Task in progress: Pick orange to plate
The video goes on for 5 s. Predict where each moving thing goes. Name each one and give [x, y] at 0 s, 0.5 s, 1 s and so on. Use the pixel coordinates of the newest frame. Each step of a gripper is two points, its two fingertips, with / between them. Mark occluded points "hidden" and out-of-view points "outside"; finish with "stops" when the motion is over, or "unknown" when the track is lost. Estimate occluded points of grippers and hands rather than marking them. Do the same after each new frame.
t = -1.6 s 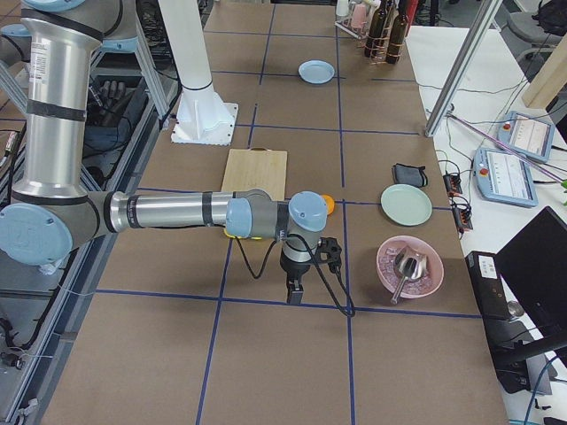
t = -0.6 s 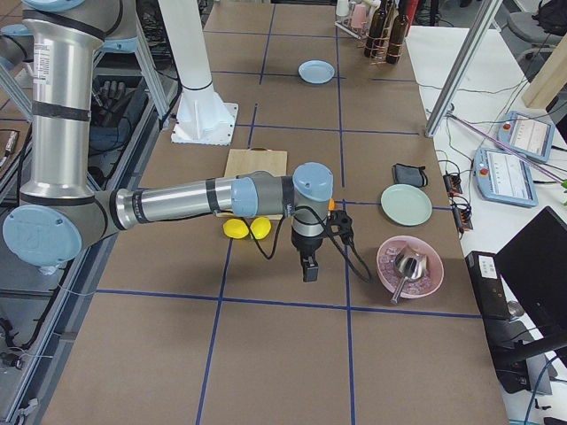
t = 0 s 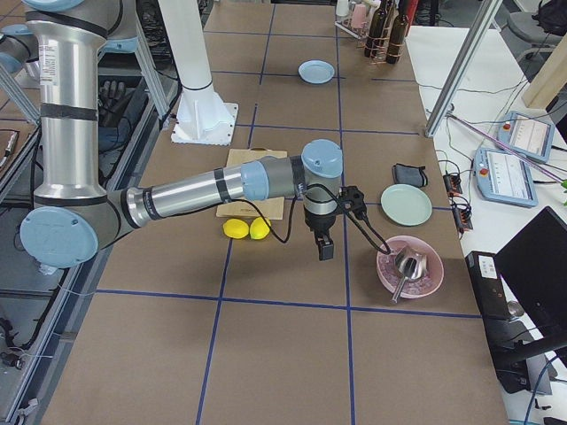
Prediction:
light blue plate: [316, 72] [316, 72] [316, 72] [316, 72] [316, 72] [318, 74] [320, 77] [322, 86] [323, 103] [323, 119] [320, 122]
robot's left gripper: outside [330, 9]/[321, 14] [322, 38]/[319, 43] [316, 55]/[315, 60] [314, 62]/[314, 67] [316, 66]/[315, 69] [317, 67]/[317, 67] [329, 74]/[329, 74] [335, 96]/[335, 96] [326, 109]/[326, 109] [321, 115]/[321, 116]

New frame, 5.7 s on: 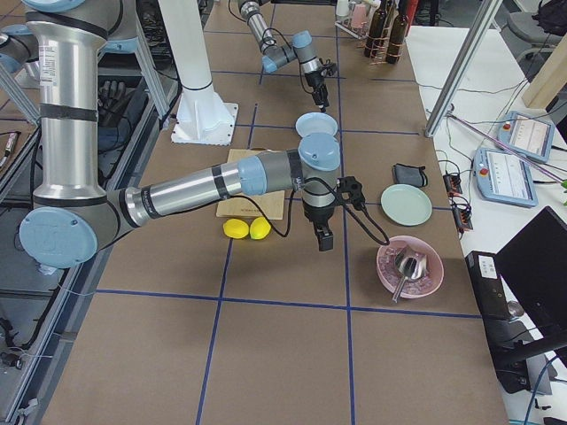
orange fruit: hidden hidden [324, 205] [324, 205] [324, 205] [324, 205] [324, 205] [324, 205] [324, 196] [324, 164] [323, 132]
robot's left gripper: [325, 109]/[322, 113] [337, 64]/[329, 72] [342, 18]/[334, 28] outside/[318, 2] outside/[307, 0] stops
robot's right gripper: [313, 221]/[323, 248] [319, 203]/[331, 228] [321, 189]/[333, 212] [321, 183]/[333, 206] [319, 177]/[329, 198] [324, 179]/[331, 198] [326, 187]/[333, 205] [323, 196]/[330, 213] [323, 196]/[329, 210] [326, 158]/[330, 171] [327, 121]/[328, 132]

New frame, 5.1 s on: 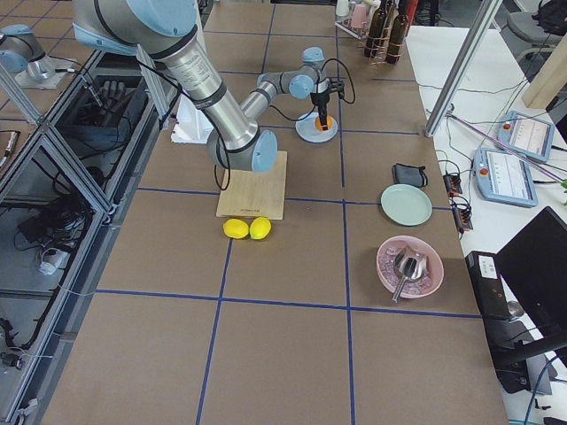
robot's right gripper: [325, 120]/[325, 130] [319, 123]/[320, 132] [320, 118]/[320, 130] [333, 117]/[335, 130] [341, 153]/[350, 170] [336, 211]/[345, 234] [310, 252]/[316, 280] [291, 265]/[294, 294] [287, 273]/[288, 303] stops

